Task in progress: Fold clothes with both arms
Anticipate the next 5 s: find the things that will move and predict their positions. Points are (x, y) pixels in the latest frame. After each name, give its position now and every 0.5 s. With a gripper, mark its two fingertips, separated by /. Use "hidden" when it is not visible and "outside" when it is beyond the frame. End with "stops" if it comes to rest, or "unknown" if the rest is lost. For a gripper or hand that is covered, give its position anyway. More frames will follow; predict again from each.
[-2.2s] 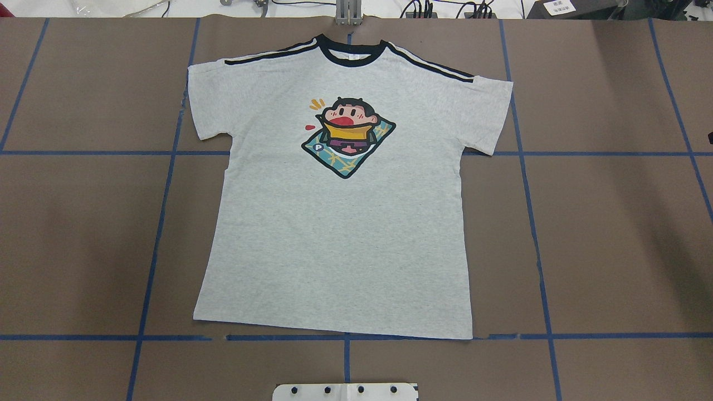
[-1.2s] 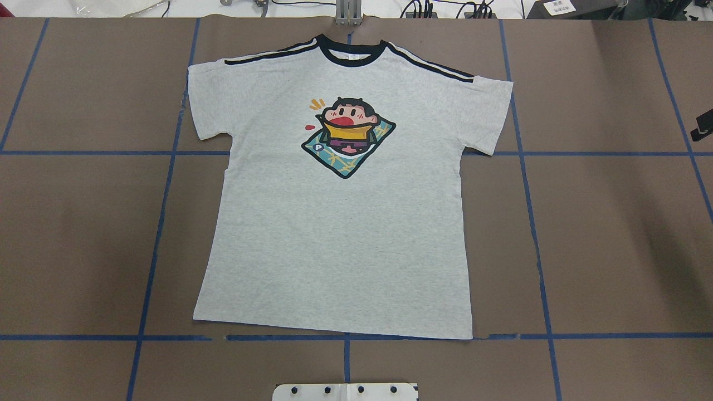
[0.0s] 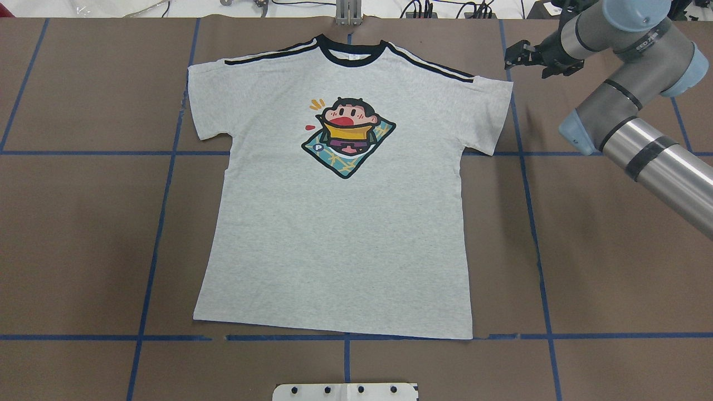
robot's left gripper: outside outside outside outside outside outside outside outside outside (46, 91)/(81, 93) (123, 82)/(155, 78)
robot's right gripper: (507, 67)/(541, 75) (494, 66)/(527, 73) (494, 73)/(525, 80) (497, 79)/(523, 85) (506, 83)/(511, 84) (492, 70)/(492, 70) (439, 67)/(440, 67) (413, 57)/(414, 58) (391, 60)/(407, 65) (392, 58)/(428, 71) (425, 69)/(460, 81)

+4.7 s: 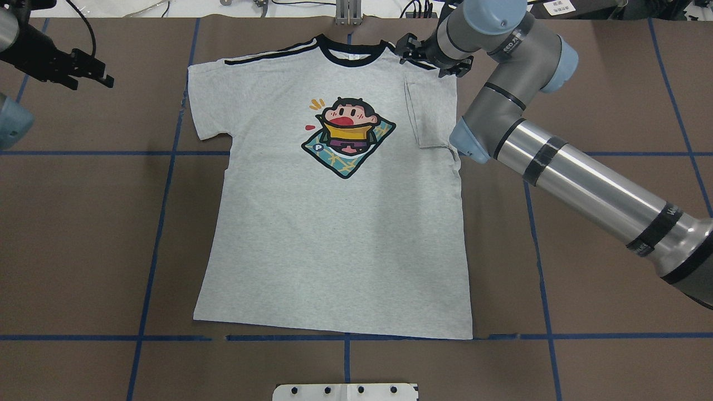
robot's left gripper: (79, 87)/(113, 85) (141, 77)/(172, 73) (172, 77)/(196, 73) (185, 79)/(200, 77) (196, 75)/(197, 75) (238, 67)/(239, 67) (264, 64)/(264, 63) (271, 56)/(275, 55) (262, 76)/(287, 69) (228, 116)/(255, 109) (213, 136)/(240, 129)
robot's right gripper: (403, 62)/(439, 74) (439, 74)/(474, 86) (459, 85)/(494, 96) (466, 89)/(500, 99) (467, 90)/(502, 100) (471, 88)/(506, 98) (473, 89)/(508, 99) (471, 89)/(506, 99) (443, 117)/(478, 133) (427, 234)/(464, 251) (437, 303)/(471, 323)

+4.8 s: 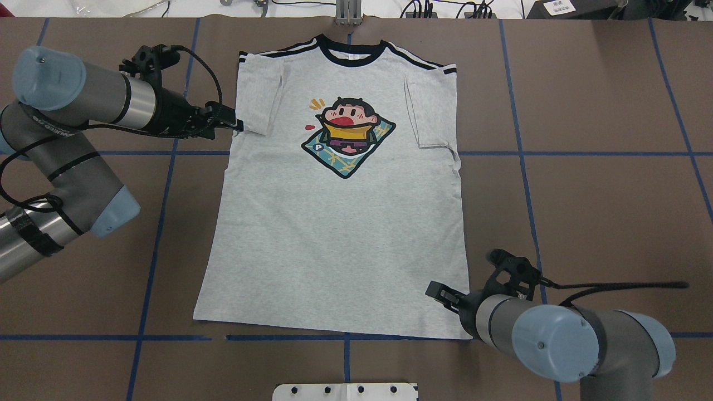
robot's left gripper: (216, 134)/(243, 127) (208, 139)/(236, 132) (206, 141)/(234, 134) (207, 142)/(234, 135) (210, 142)/(238, 133) (219, 174)/(247, 160) (216, 267)/(247, 254) (197, 333)/(227, 319) (199, 341)/(221, 330) (209, 336)/(210, 336) (197, 342)/(222, 330)
robot's right gripper: (432, 288)/(469, 307) (442, 311)/(475, 332) (445, 315)/(475, 335) (449, 322)/(468, 335) (463, 335)/(463, 335) (473, 339)/(474, 339) (483, 341)/(483, 342) stops

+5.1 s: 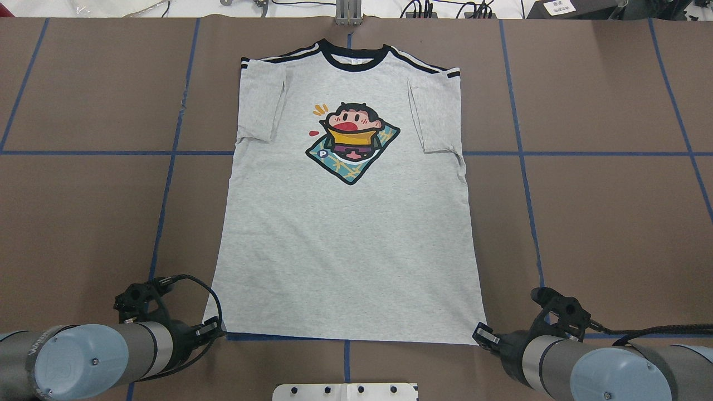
grey printed T-shirt: (349, 202) (349, 202) (349, 202) (349, 202) (351, 206) (353, 216) (354, 189) (354, 163) (351, 144) (349, 135) (348, 132)
robot's left gripper: (196, 342)/(222, 330) (196, 337)/(217, 327) (199, 332)/(215, 325) (208, 326)/(208, 326) (216, 326)/(216, 326) (216, 348)/(216, 348) (219, 278)/(219, 278) (229, 164)/(229, 164) (225, 105)/(225, 105) (224, 84)/(224, 84) (229, 80)/(229, 80)
robot's right gripper: (484, 342)/(484, 342) (484, 341)/(484, 342) (484, 341)/(484, 342) (484, 340)/(484, 341) (486, 338)/(486, 339) (502, 342)/(502, 342) (484, 273)/(485, 273) (467, 168)/(467, 168) (464, 110)/(464, 110) (458, 88)/(458, 88) (455, 78)/(455, 78)

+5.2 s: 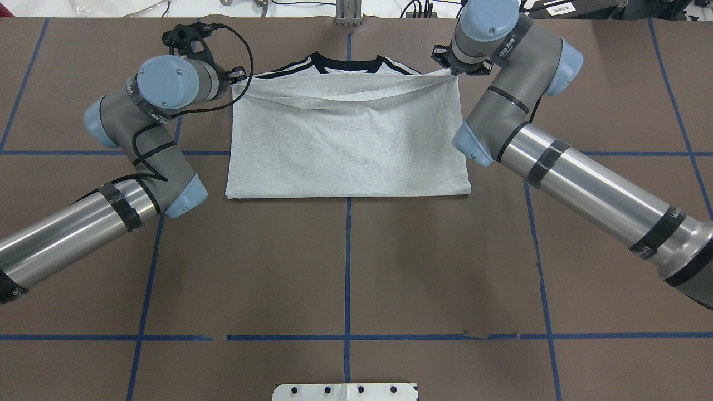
grey printed T-shirt: (348, 131) (347, 129) (346, 129) (345, 129) (345, 129) (345, 129) (345, 129) (346, 129) (355, 140) (380, 178) (393, 218)
robot's left gripper: (229, 81)/(229, 81) (227, 79)/(227, 79) (213, 75)/(232, 71) (215, 79)/(236, 74) (214, 87)/(237, 81) (212, 89)/(234, 83) (210, 90)/(232, 85) (208, 91)/(231, 86) (204, 92)/(236, 82) (206, 112)/(238, 99) (226, 146)/(254, 126)
robot's right gripper: (454, 72)/(455, 72) (454, 69)/(455, 69) (444, 64)/(462, 70) (441, 108)/(463, 119) (446, 154)/(469, 171) (453, 174)/(475, 190) (453, 183)/(471, 196) (460, 189)/(461, 190) (470, 194)/(471, 194) (483, 257)/(484, 258) (478, 340)/(479, 341)

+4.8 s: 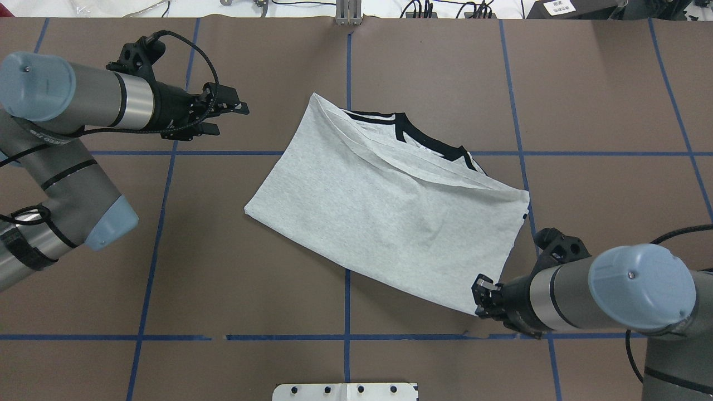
grey printed T-shirt: (390, 205) (400, 241) (409, 277) (411, 284) (411, 284) (411, 284) (411, 284) (407, 275) (375, 242) (344, 201) (333, 186)
robot's left gripper: (218, 130)/(248, 110) (235, 176)/(264, 154) (241, 227)/(276, 202) (251, 264)/(287, 241) (253, 265)/(284, 247) (256, 267)/(279, 253) (258, 263)/(275, 253) (262, 239)/(262, 239) (251, 157)/(251, 157) (271, 71)/(271, 70) (265, 51)/(273, 46)
robot's right gripper: (479, 309)/(480, 310) (481, 398)/(482, 399) outside (474, 284)/(513, 321) (464, 224)/(499, 259) (463, 220)/(498, 255) (464, 220)/(499, 256) (463, 219)/(497, 255) (461, 219)/(495, 255) (459, 219)/(493, 254) (432, 216)/(466, 250)

